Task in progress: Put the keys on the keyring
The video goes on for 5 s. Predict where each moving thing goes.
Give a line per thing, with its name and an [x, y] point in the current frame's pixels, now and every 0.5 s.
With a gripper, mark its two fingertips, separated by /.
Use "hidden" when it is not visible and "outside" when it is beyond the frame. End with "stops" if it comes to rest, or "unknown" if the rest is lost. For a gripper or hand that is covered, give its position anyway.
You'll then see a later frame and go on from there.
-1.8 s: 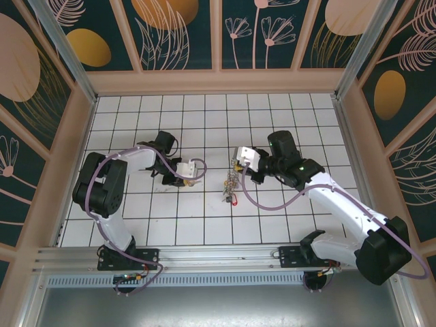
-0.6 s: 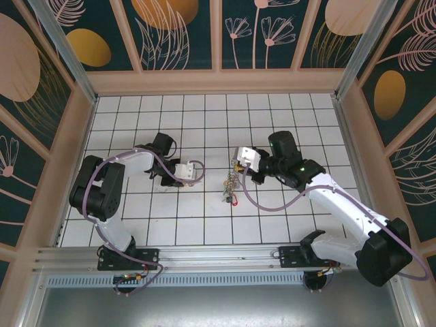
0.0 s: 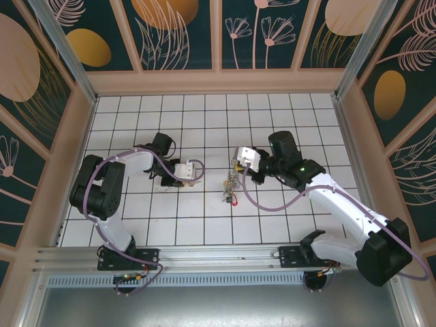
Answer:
large metal keyring with keys: [232, 183] [232, 183] [232, 183] [232, 183] [232, 183] [231, 183] [221, 180] [212, 179] [209, 180] stops
key with yellow tag: [193, 183] [193, 183] [193, 183] [193, 183] [193, 183] [191, 171] [195, 156] [202, 156] [206, 162] [205, 165] [204, 166]
robot's left gripper: [186, 180]/[185, 184] [186, 180]/[186, 184] [186, 179]/[185, 184] [186, 181]/[185, 184] [185, 181]/[185, 183] [187, 172]/[186, 172] [192, 149]/[192, 150] [203, 153]/[203, 154] [206, 161]/[206, 161] [205, 165]/[205, 165] [204, 165]/[204, 166]
robot's right gripper: [236, 166]/[236, 166] [236, 166]/[236, 166] [236, 167]/[236, 167] [236, 167]/[236, 167] [236, 167]/[236, 167] [234, 168]/[234, 168] [225, 167]/[225, 167] [214, 169]/[214, 169] [211, 168]/[211, 168] stops

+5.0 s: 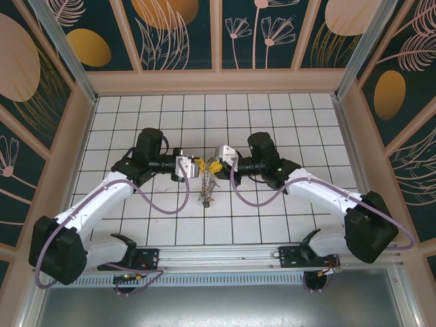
large metal keyring with keys: [208, 181] [208, 180] [210, 178] [211, 177] [212, 171] [210, 171] [210, 171] [208, 171] [208, 172] [205, 172] [202, 172]
robot's left gripper: [204, 165]/[204, 166] [205, 165]/[205, 166] [205, 166]/[205, 166] [205, 166]/[205, 167] [208, 165]/[208, 173] [199, 159]/[200, 168] [203, 150]/[205, 159] [205, 154]/[206, 159] [207, 160]/[207, 160] [203, 157]/[203, 158] [199, 160]/[199, 160]
robot's right gripper: [210, 170]/[210, 170] [211, 169]/[211, 169] [213, 166]/[213, 166] [213, 164]/[213, 164] [212, 158]/[212, 158] [212, 158]/[212, 158] [211, 159]/[211, 159] [210, 159]/[210, 159] [209, 161]/[209, 160] [211, 167]/[212, 161] [209, 166]/[210, 159]

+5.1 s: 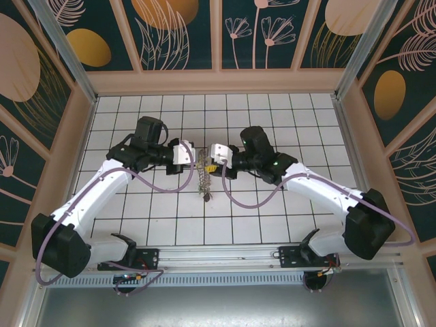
robot's left gripper: [199, 160]/[199, 160] [200, 159]/[200, 160] [200, 150]/[201, 158] [203, 155]/[203, 155] [200, 157]/[200, 158] [200, 159]/[200, 159] [200, 159]/[200, 160] [199, 155]/[200, 159] [202, 148]/[203, 155] [201, 145]/[202, 151] [203, 151]/[203, 152]
robot's right gripper: [206, 168]/[207, 160] [204, 161]/[204, 161] [206, 157]/[206, 157] [207, 154]/[207, 154] [206, 158]/[208, 151] [205, 163]/[205, 158] [204, 161]/[204, 158] [207, 158]/[207, 158] [207, 152]/[207, 152] stops

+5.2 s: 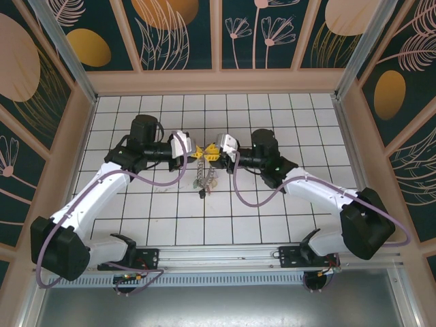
robot's left gripper: [201, 153]/[201, 153] [199, 157]/[199, 157] [200, 157]/[200, 158] [201, 153]/[201, 157] [201, 151]/[202, 156] [201, 153]/[201, 153] [200, 151]/[201, 158] [199, 144]/[200, 152] [201, 149]/[202, 153] [201, 150]/[202, 153] [198, 154]/[199, 154]
robot's right gripper: [205, 156]/[206, 151] [206, 157]/[207, 152] [204, 160]/[205, 156] [204, 156]/[204, 156] [207, 154]/[208, 154] [209, 151]/[209, 151] [210, 147]/[210, 147] [208, 150]/[208, 150] [206, 151]/[206, 151] [206, 150]/[206, 150] [200, 155]/[203, 141]

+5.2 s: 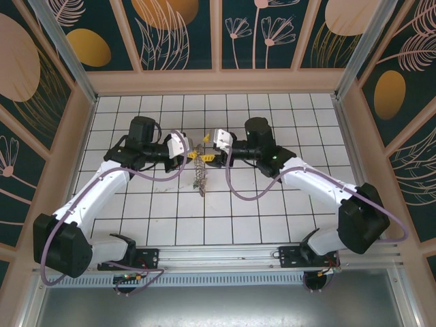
robot's left gripper: [196, 154]/[196, 155] [193, 156]/[193, 157] [194, 156]/[194, 156] [196, 151]/[197, 158] [200, 154]/[200, 155] [195, 155]/[195, 155] [194, 153]/[194, 154] [194, 155]/[194, 155] [197, 153]/[197, 155] [200, 147]/[201, 149] [200, 144]/[201, 149]
robot's right gripper: [201, 156]/[204, 142] [202, 160]/[202, 150] [198, 157]/[198, 157] [202, 159]/[202, 159] [202, 153]/[202, 153] [204, 162]/[205, 153] [199, 159]/[200, 149] [197, 155]/[197, 154] [199, 154]/[199, 153] [202, 147]/[202, 147] [203, 146]/[203, 146]

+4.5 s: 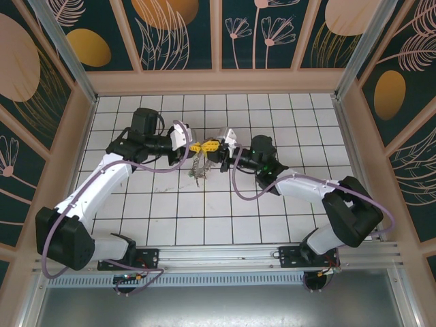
key with yellow tag: [200, 177] [200, 182] [203, 181] [199, 181] [199, 183] [199, 184] [199, 183] [199, 185] [203, 181] [201, 186] [200, 186]
robot's left gripper: [200, 147]/[200, 149] [200, 144]/[201, 149] [201, 147]/[201, 148] [197, 150]/[197, 151] [193, 151]/[194, 151] [193, 151]/[194, 152] [193, 151]/[194, 152] [194, 150]/[195, 155] [192, 158]/[194, 165] [193, 155]/[195, 165] [196, 155]/[198, 166]

